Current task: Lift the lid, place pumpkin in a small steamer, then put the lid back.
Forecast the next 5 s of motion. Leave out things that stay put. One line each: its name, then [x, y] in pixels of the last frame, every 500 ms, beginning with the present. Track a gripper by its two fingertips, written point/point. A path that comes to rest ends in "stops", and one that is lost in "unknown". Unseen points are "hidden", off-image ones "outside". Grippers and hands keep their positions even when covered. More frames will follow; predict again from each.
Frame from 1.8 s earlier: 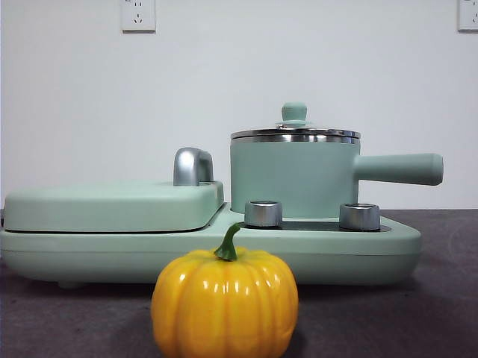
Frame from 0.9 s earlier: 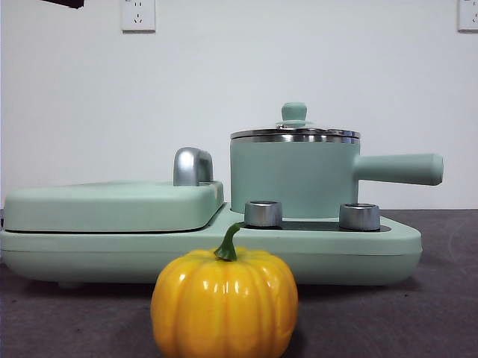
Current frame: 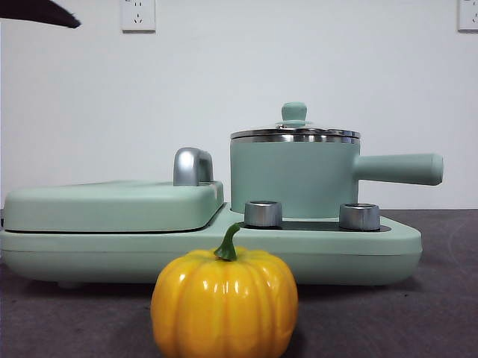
glass lid with green knob: [295, 127] [295, 127] [295, 127] [295, 127] [295, 127] [295, 127] [295, 127] [296, 121] [246, 82] [181, 45] [145, 39]
left gripper: [75, 27]/[80, 23] [161, 29]/[184, 9] [238, 50]/[286, 11] [261, 86]/[310, 57] [279, 119]/[329, 101] [281, 121]/[318, 111] [285, 121]/[313, 117] [287, 112]/[313, 109] [239, 69]/[265, 67] [175, 30]/[200, 28] [138, 24]/[163, 22]
right gripper: outside outside outside outside outside outside outside outside outside [301, 42]/[367, 86] [201, 153]/[299, 194]

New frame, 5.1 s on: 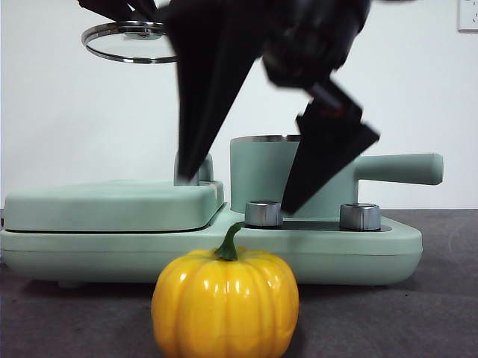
small yellow pumpkin: [225, 302] [225, 302] [225, 302] [227, 302] [225, 254] [237, 109] [290, 85] [297, 136] hidden hidden hidden
right gripper: [184, 179]/[287, 212] [162, 259]/[272, 265] [149, 300]/[272, 288] [154, 323]/[282, 301] [151, 266]/[279, 255] [177, 110]/[283, 128] [252, 87]/[319, 103] [266, 138]/[326, 146] [268, 172]/[323, 173] [265, 187]/[318, 184] [259, 188]/[316, 185]

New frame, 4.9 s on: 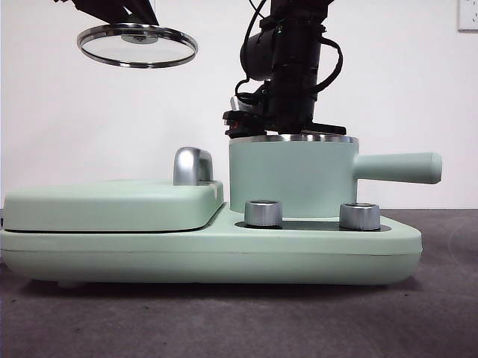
glass lid with green knob: [137, 43] [137, 43] [137, 43] [151, 41] [197, 43] [251, 58] [287, 88] [297, 113] [298, 122] stops
left gripper: [132, 28]/[158, 26] [132, 28]/[158, 26] [132, 28]/[158, 26] [145, 24]/[171, 22] [189, 25]/[216, 21] [242, 41]/[270, 36] [279, 73]/[307, 69] [288, 102]/[316, 99] [290, 113]/[318, 110] [287, 118]/[314, 114] [288, 119]/[315, 116]
right gripper: [261, 191]/[317, 187] [249, 176]/[313, 177] [258, 96]/[322, 107] outside outside outside outside outside outside outside outside

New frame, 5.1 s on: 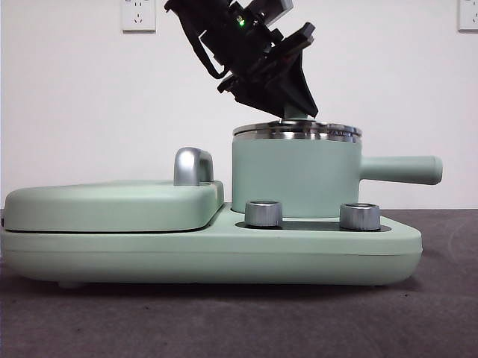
left gripper: [288, 119]/[315, 116] [282, 122]/[324, 117] [259, 82]/[308, 60] outside outside outside outside outside outside outside outside

